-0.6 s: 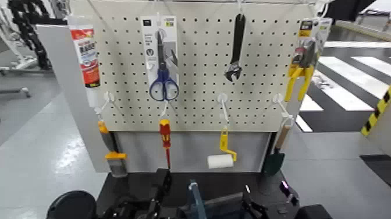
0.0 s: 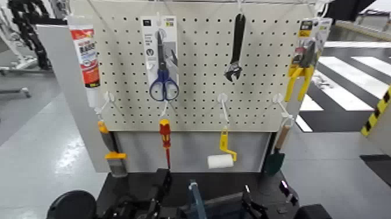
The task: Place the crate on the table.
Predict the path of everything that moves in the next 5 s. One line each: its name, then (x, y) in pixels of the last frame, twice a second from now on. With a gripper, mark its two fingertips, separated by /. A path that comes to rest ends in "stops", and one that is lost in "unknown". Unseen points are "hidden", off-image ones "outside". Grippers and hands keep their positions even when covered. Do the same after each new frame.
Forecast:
blue-gray crate with handle: (208, 215) (204, 211) (201, 207) (197, 204) (197, 203) (195, 205) (193, 205) (191, 204) stops
robot's left gripper: outside outside (215, 218)/(214, 217) (206, 209)/(206, 208) (209, 208)/(209, 207) (209, 209)/(209, 208) (206, 206)/(206, 205) (204, 204)/(204, 203) (207, 204)/(207, 203) (207, 208)/(205, 201) (202, 207)/(200, 195)

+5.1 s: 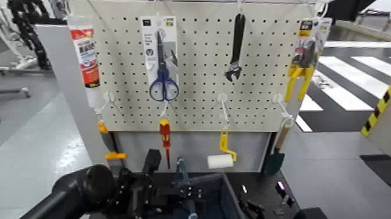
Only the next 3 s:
robot's left gripper: (202, 206)/(201, 194) (199, 201)/(203, 192) (182, 193)/(191, 187) (163, 182)/(177, 184) (126, 178)/(150, 185) (100, 185)/(133, 192) (87, 196)/(123, 198)

